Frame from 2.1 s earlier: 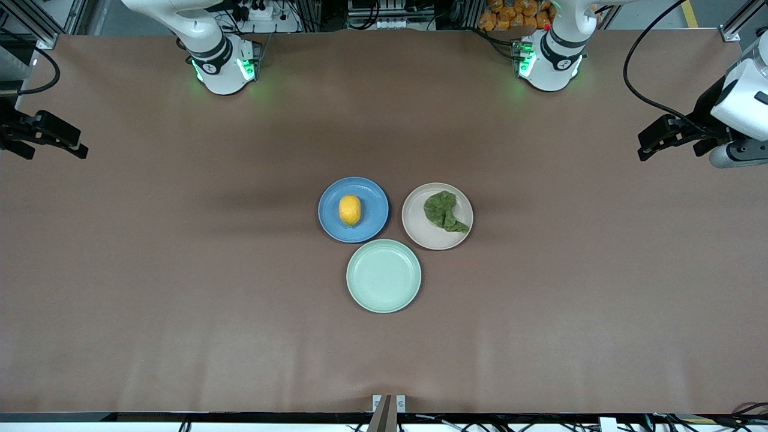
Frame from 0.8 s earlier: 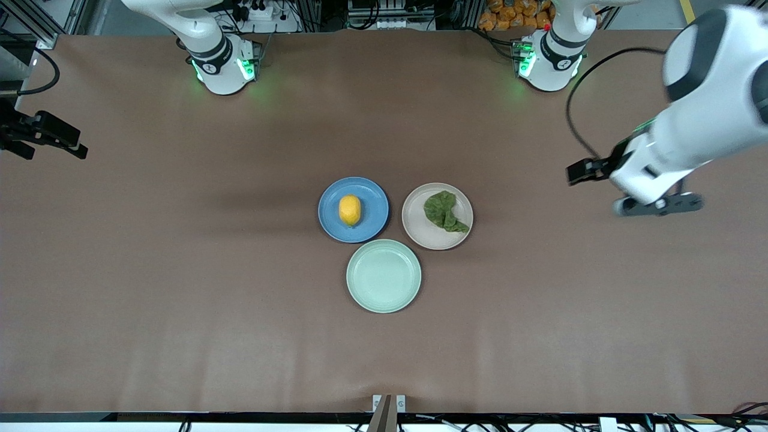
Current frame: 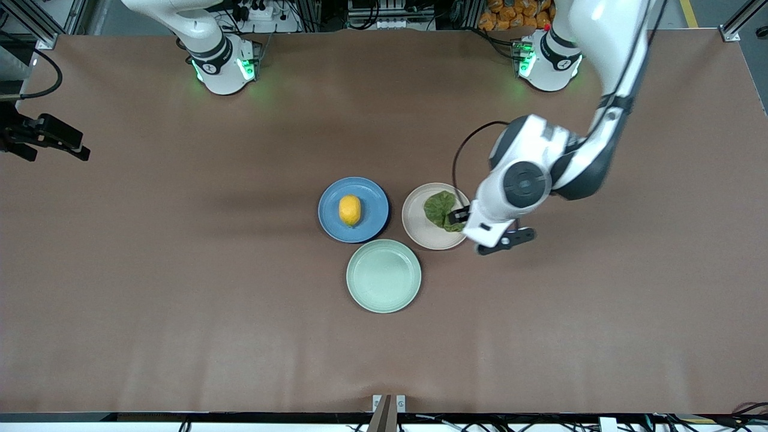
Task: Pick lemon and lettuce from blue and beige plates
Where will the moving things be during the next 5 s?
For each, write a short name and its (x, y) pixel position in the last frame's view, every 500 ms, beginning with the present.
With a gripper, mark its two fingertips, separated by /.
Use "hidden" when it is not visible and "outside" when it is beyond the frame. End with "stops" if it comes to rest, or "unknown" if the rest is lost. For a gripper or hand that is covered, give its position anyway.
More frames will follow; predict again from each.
green lettuce leaf: (445, 212) (445, 212) (447, 213) (448, 214) (469, 219) (535, 233) (561, 235) (572, 238) stops
robot's left gripper: (457, 217)/(491, 206) (434, 219)/(464, 208) (432, 218)/(455, 209) (443, 214)/(444, 213) (467, 225)/(467, 224) (545, 242)/(546, 242) (574, 246)/(575, 245) (570, 246)/(580, 243) (582, 247)/(617, 237) (602, 215)/(645, 205) (620, 187)/(667, 176)

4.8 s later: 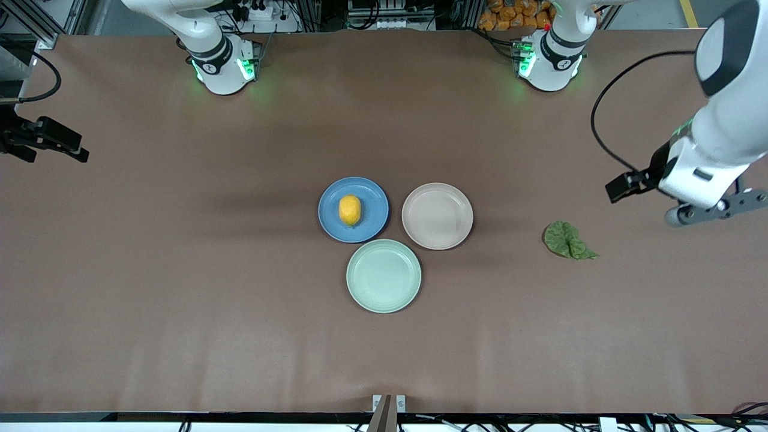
robot's left gripper: (613, 198)/(659, 188) (624, 171)/(671, 160) (629, 169)/(675, 162) (634, 169)/(681, 163) (638, 168)/(688, 165) (637, 168)/(687, 165) (645, 167)/(696, 163) stops

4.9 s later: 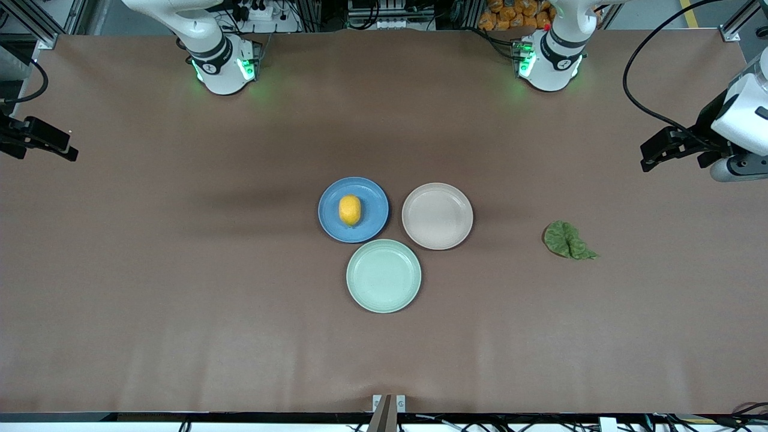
yellow lemon: (349, 210) (349, 210) (349, 210) (349, 210) (349, 210) (349, 210) (349, 210) (349, 210) (343, 216) (304, 233) (233, 237)
robot's right gripper: (26, 154)/(74, 156) (32, 156)/(79, 157) (90, 175)/(134, 173) (179, 202)/(219, 200) (265, 208)/(300, 211) (316, 209)/(347, 215) (332, 208)/(362, 214) (340, 211)/(359, 215) (335, 213)/(355, 217) (300, 231)/(321, 234) (221, 236)/(243, 234)

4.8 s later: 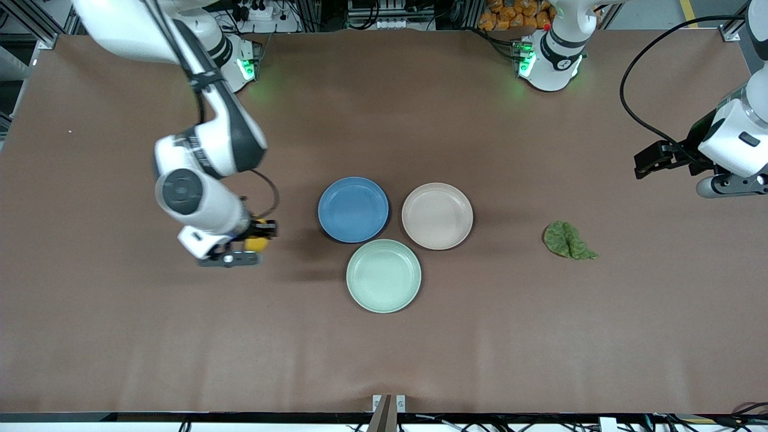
yellow lemon: (254, 239) (188, 232) (181, 234) (192, 237) (200, 239) stops
robot's right gripper: (246, 236)/(269, 236) (175, 232)/(198, 226) (173, 235)/(194, 230) (185, 239)/(205, 235) (189, 243)/(212, 239) (170, 248)/(203, 242) (130, 234)/(168, 228) (92, 220)/(135, 214) (67, 169)/(111, 165) (44, 148)/(89, 144) (34, 146)/(82, 144)

